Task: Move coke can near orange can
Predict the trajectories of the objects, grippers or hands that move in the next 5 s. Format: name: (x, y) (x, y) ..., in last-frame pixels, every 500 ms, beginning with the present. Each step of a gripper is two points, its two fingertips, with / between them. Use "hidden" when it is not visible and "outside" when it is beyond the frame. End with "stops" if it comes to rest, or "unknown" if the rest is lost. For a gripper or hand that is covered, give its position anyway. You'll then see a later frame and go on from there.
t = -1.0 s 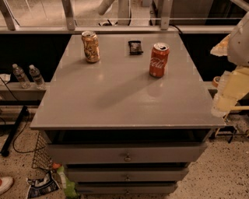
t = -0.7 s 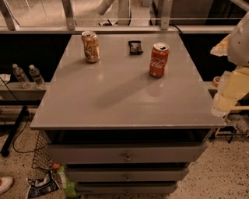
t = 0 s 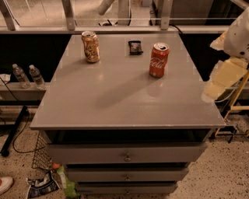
red Coca-Cola can: (159, 60) (159, 60) (159, 60) (159, 60) (159, 60) (157, 60) (154, 58) (150, 51) (146, 49) (128, 43) (115, 41)
robot gripper: (205, 99)/(211, 46) (186, 84)/(203, 43) (173, 76)/(192, 42) (161, 71)/(180, 43) (150, 66)/(168, 43) (148, 63)/(157, 48) (147, 60)/(152, 51) (143, 54)/(148, 44) (139, 52)/(145, 43) (121, 46)/(129, 36) (108, 44)/(117, 35)

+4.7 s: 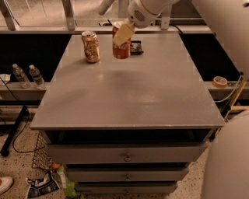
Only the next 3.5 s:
red Coca-Cola can: (122, 40) (112, 42) (108, 44) (106, 47) (105, 50) stops
robot gripper: (114, 43)/(123, 34) (104, 45)/(114, 36) (100, 47)/(110, 38) (98, 49)/(109, 41) (96, 52)/(108, 44) (96, 52)/(108, 44) (95, 52)/(108, 44) (91, 57)/(110, 41)

